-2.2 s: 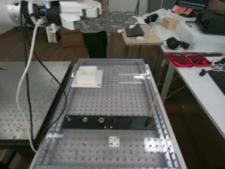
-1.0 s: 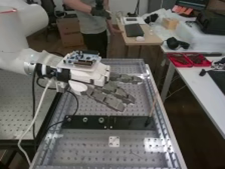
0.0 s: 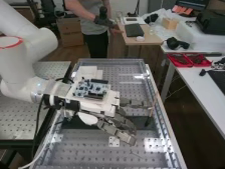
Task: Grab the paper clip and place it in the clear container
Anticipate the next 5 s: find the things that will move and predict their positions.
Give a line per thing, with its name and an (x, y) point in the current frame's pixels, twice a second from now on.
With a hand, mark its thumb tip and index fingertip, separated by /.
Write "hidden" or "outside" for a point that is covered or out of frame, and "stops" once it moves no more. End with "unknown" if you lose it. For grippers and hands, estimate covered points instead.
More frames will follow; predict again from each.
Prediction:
five-fingered robot hand: (122, 114)/(150, 107) (125, 122)/(152, 114) (126, 125)/(152, 116) (126, 127)/(152, 118) (124, 130)/(151, 121) (122, 133)/(150, 123) (120, 136)/(150, 124) (119, 138)/(150, 125) (118, 139)/(149, 126) stops

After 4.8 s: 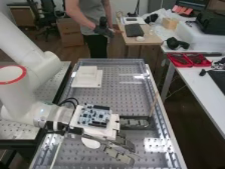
small metal paper clip: hidden hidden hidden hidden hidden (116, 76) (123, 54) hidden hidden hidden hidden
five-fingered robot hand: (117, 138)/(148, 125) (116, 139)/(149, 125) (116, 139)/(150, 124) (117, 135)/(151, 119) (118, 122)/(153, 98) (115, 74)/(146, 37) (122, 52)/(142, 20) (127, 58)/(146, 31) (131, 64)/(149, 42) (132, 64)/(150, 44) (130, 60)/(148, 41)

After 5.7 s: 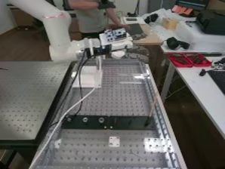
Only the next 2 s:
five-fingered robot hand: (128, 54)/(146, 35) (120, 42)/(141, 24) (113, 35)/(136, 19) (112, 31)/(135, 16) (114, 30)/(137, 16)

